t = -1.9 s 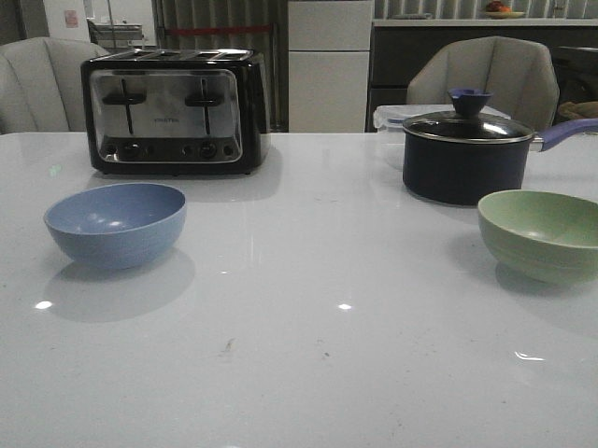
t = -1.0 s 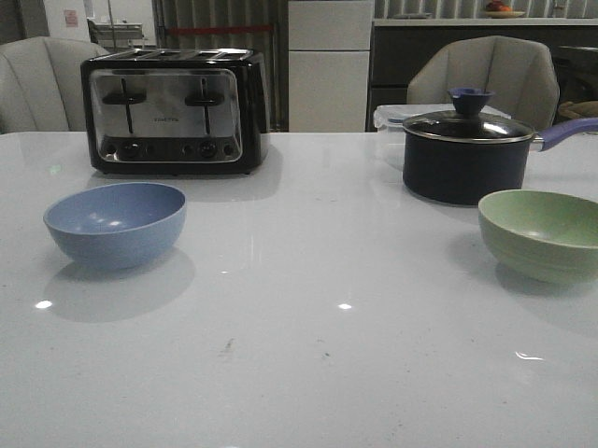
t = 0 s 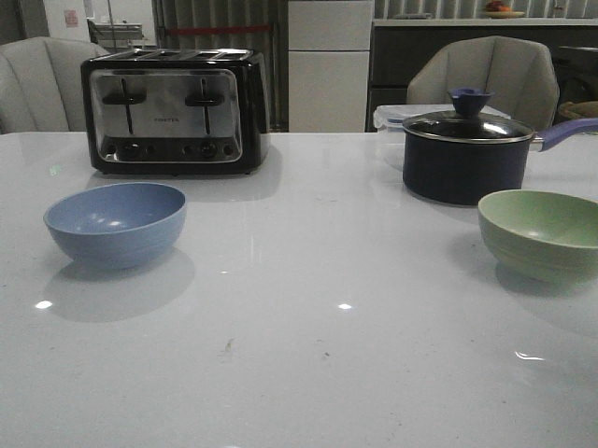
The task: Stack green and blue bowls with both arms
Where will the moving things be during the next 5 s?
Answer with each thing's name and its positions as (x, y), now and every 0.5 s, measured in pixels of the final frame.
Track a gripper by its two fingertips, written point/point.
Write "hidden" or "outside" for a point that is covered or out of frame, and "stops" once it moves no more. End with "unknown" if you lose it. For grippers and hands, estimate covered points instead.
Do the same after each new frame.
green bowl: (545, 237) (545, 237) (545, 237) (545, 237) (544, 234) (474, 252) (357, 286) (315, 303) stops
robot's right gripper: outside outside outside outside outside (513, 179)/(532, 178) (365, 258)/(382, 253) (348, 283)/(379, 272) (375, 132)/(418, 122) (581, 113)/outside outside

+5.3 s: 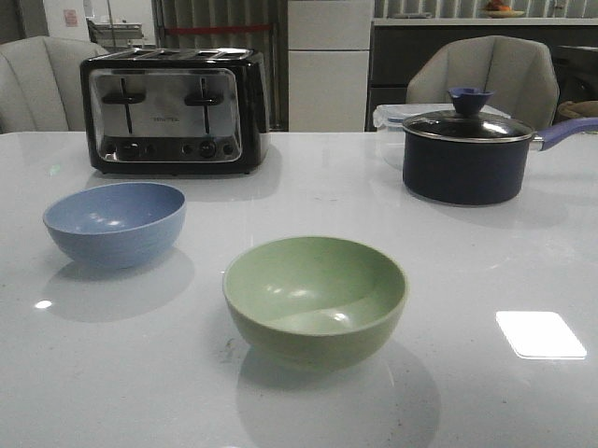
blue bowl: (115, 226) (115, 226) (114, 225) (125, 198) (198, 115) (280, 215) (310, 275) stops
robot's left gripper: outside outside/(57, 199) (53, 233)/(83, 234) (59, 197)/(72, 196) (160, 96)/(173, 97) (247, 205)/(259, 208) (255, 251)/(282, 257) (209, 111)/(258, 115) outside/(12, 33) outside outside

